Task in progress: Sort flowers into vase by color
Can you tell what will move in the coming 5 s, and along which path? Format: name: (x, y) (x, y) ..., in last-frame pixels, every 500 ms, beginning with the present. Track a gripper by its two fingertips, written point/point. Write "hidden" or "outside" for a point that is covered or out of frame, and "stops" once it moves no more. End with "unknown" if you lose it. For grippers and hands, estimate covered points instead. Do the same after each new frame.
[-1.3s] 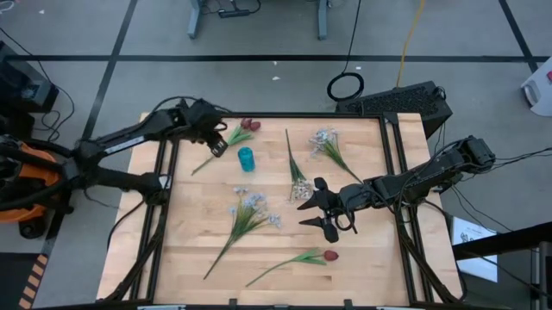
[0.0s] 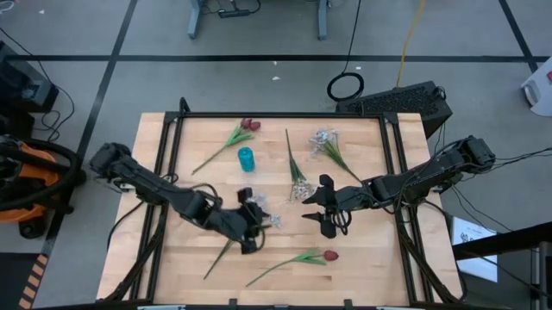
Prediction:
red tulip: (300, 261) (300, 261) (300, 261) (300, 261) (300, 261) (300, 261) (295, 258) (289, 255) (278, 233) (284, 215) (282, 206)
robot's left gripper: (271, 217)/(272, 226) (283, 241)/(284, 250) (286, 255)/(287, 264) (290, 262)/(291, 271) (289, 258)/(290, 267) (291, 259)/(292, 263) (288, 257)/(288, 257) (282, 253)/(282, 253) (263, 231)/(263, 232) (272, 218)/(272, 218) (264, 206)/(264, 206)
robot's right gripper: (302, 216)/(302, 204) (308, 206)/(310, 194) (311, 201)/(313, 189) (312, 200)/(314, 188) (312, 200)/(314, 189) (312, 200)/(314, 189) (312, 204)/(315, 193) (315, 208)/(318, 196) (311, 214)/(314, 203) (285, 226)/(287, 213) (285, 225)/(287, 211)

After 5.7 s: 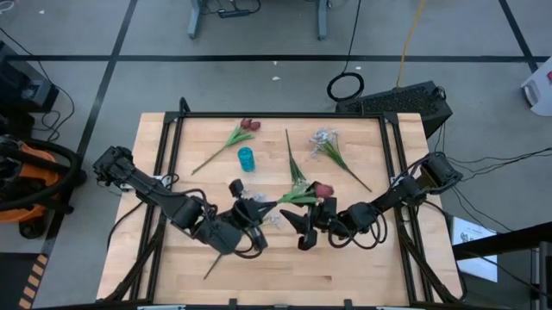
red tulip: (293, 197) (295, 199) (296, 198) (297, 197) (295, 195) (291, 193) (287, 192) (262, 161) (247, 131) (240, 128) (233, 130)
robot's left gripper: (276, 202)/(276, 202) (277, 204)/(277, 204) (276, 203)/(277, 206) (276, 191)/(283, 206) (278, 194)/(282, 203) (280, 197)/(280, 198) (274, 194)/(274, 195) (249, 162)/(249, 163) (234, 129)/(234, 130) (231, 122)/(232, 123) (227, 129)/(227, 130)
robot's right gripper: (281, 209)/(283, 196) (280, 203)/(282, 195) (280, 197)/(280, 197) (281, 195)/(281, 195) (280, 194)/(280, 194) (280, 195)/(280, 195) (276, 204)/(280, 193) (277, 216)/(282, 201) (308, 205)/(312, 188) (314, 186)/(320, 171) (314, 180)/(320, 165)

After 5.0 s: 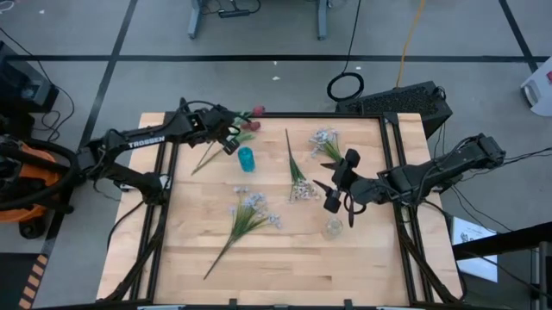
red tulip: (233, 130) (232, 134) (232, 139) stops
robot's left gripper: (227, 129)/(227, 130) (225, 136)/(225, 137) (223, 141)/(224, 141) (223, 141)/(224, 142) (224, 144)/(224, 145) (221, 141)/(226, 145) (218, 139)/(225, 143) (229, 184)/(232, 191) (225, 222)/(229, 229) (229, 236)/(233, 245) (229, 233)/(237, 244)
robot's right gripper: (314, 180)/(320, 165) (313, 176)/(321, 162) (313, 176)/(321, 162) (313, 177)/(321, 163) (313, 177)/(321, 163) (313, 177)/(321, 163) (315, 178)/(323, 164) (311, 183)/(318, 169) (308, 186)/(315, 173) stops

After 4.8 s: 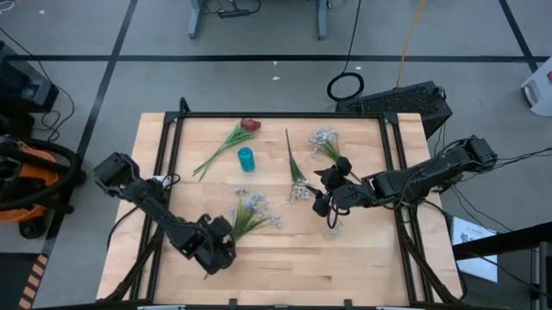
pale blue flower bunch: (245, 222) (246, 223) (248, 223) (254, 219) (269, 209) (285, 200) (300, 190) (292, 196) (285, 203) (280, 208) (284, 210)
robot's left gripper: (227, 232)/(234, 242) (230, 233)/(237, 244) (233, 238)/(234, 239) (238, 229)/(239, 230) (265, 210)/(265, 211) (281, 206)/(281, 207) (281, 205)/(281, 206) (268, 205)/(269, 206) (268, 214)/(269, 214) (262, 225)/(263, 226) (267, 235)/(267, 236)
robot's right gripper: (306, 186)/(314, 173) (306, 187)/(313, 174) (304, 187)/(311, 173) (305, 202)/(310, 188) (289, 226)/(292, 210) (283, 220)/(286, 202) (288, 208)/(296, 192) (308, 220)/(312, 204) (339, 176)/(347, 164) (337, 171)/(345, 162) (334, 163)/(343, 155)

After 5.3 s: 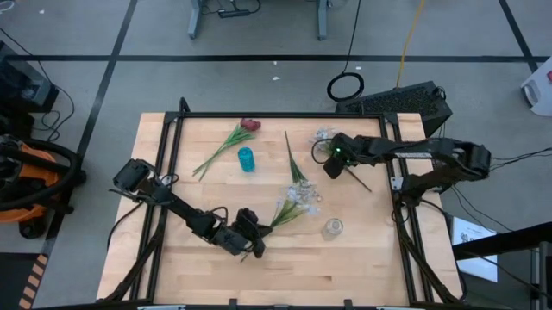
pale blue flower bunch: (287, 212) (298, 172) (304, 153) (305, 151) (306, 149) (319, 137) (335, 127) (333, 139) (333, 147) (330, 148) (327, 153)
robot's left gripper: (272, 228)/(273, 229) (291, 194)/(291, 195) (297, 179)/(297, 180) (300, 175)/(300, 176) (299, 174)/(301, 177) (299, 181)/(303, 190) (301, 186)/(305, 196) (297, 174)/(297, 184) (295, 169)/(293, 178) stops
robot's right gripper: (331, 162)/(340, 154) (312, 176)/(318, 166) (299, 179)/(301, 166) (296, 174)/(298, 163) (298, 163)/(298, 162) (312, 153)/(312, 153) (341, 140)/(341, 140) (338, 148)/(338, 148) (337, 153)/(338, 153) (335, 156)/(337, 152) (337, 157)/(343, 148)

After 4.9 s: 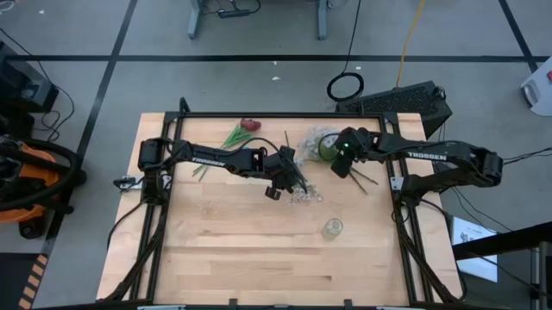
white flower bunch: (299, 177) (299, 177) (299, 177) (301, 179) (301, 178) (302, 178) (302, 179) (307, 182) (315, 181) (321, 169) (325, 164)
robot's left gripper: (295, 169)/(291, 179) (294, 173)/(289, 181) (303, 173)/(297, 180) (300, 171)/(294, 178) (297, 178)/(296, 179) (297, 180)/(297, 180) (299, 175)/(298, 176) (307, 181)/(307, 182) (312, 176)/(312, 177) (320, 164)/(320, 165) (325, 163)/(325, 164)
robot's right gripper: (337, 157)/(343, 149) (337, 159)/(344, 149) (334, 168)/(339, 157) (332, 168)/(338, 157) (331, 169)/(337, 158) (331, 167)/(337, 157) (336, 168)/(342, 157) (344, 166)/(350, 155) (333, 178)/(335, 165) (331, 181)/(331, 166) (320, 183)/(320, 161)

